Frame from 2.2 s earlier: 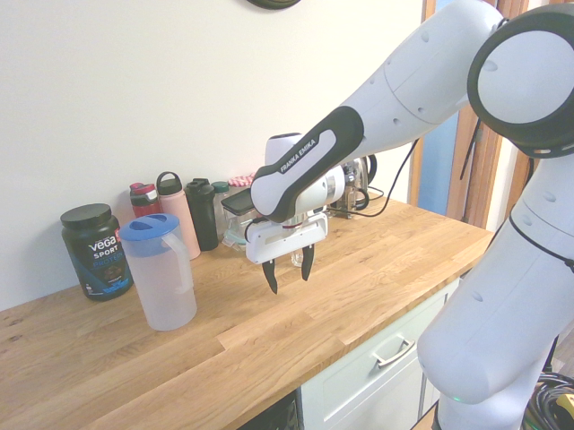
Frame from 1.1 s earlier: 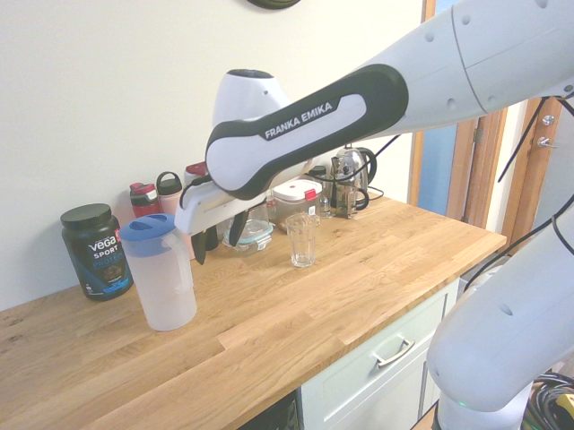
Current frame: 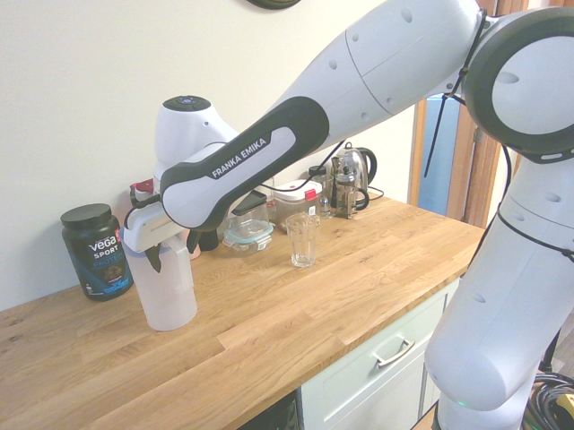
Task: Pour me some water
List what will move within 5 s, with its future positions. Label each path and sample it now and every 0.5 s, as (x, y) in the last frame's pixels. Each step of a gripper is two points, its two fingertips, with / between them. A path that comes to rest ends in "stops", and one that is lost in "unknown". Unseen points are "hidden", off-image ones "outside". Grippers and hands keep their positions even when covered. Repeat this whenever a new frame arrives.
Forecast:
translucent pitcher with blue lid: (160, 271) (160, 271) (160, 272) (165, 268) (187, 235) (252, 187) (303, 169) (330, 172) (351, 184) (354, 199) (356, 212)
robot gripper: (159, 272)/(191, 254) (168, 267)/(191, 255) (174, 266)/(188, 254) (181, 257)/(194, 245) (208, 217)/(219, 209) (274, 164)/(280, 161) (326, 145)/(327, 143) (352, 148)/(349, 146) (370, 161)/(366, 159) (370, 176)/(365, 173) (370, 188)/(365, 185)

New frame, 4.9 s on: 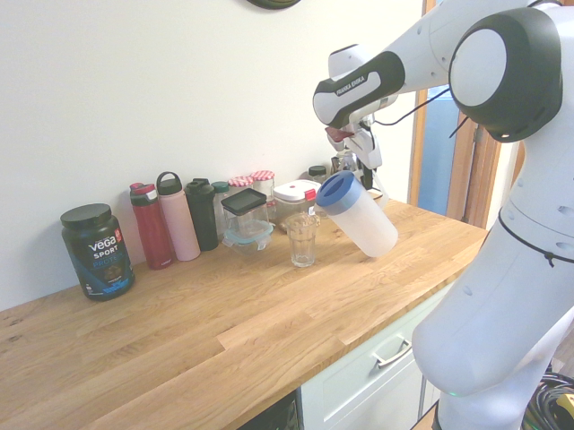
translucent pitcher with blue lid: (357, 213) (355, 204) (355, 202) (355, 208) (360, 207) (353, 206) (347, 204) (305, 168) (233, 181) (202, 216) (212, 229)
robot gripper: (370, 189)/(365, 185) (370, 184)/(364, 180) (369, 185)/(363, 182) (368, 189)/(363, 186) (373, 188)/(368, 185) (366, 188)/(361, 184) (361, 185)/(357, 182) (321, 139)/(320, 135) (260, 155)/(265, 150) (228, 199)/(237, 188) (234, 226)/(245, 216)

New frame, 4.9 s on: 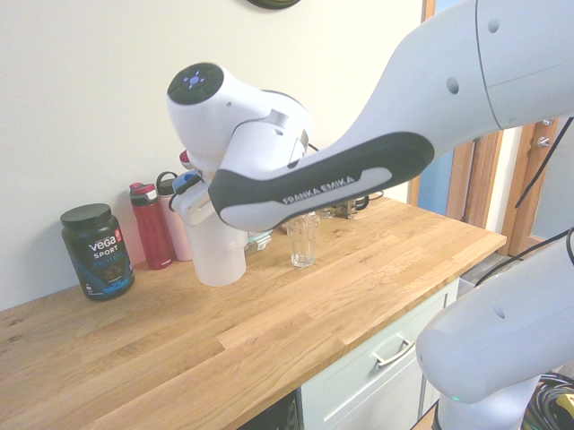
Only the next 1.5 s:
translucent pitcher with blue lid: (213, 228) (208, 240) (203, 252) (199, 262)
robot gripper: (236, 224)/(246, 215) (225, 238)/(241, 225) (213, 252)/(237, 235) (205, 263)/(233, 243)

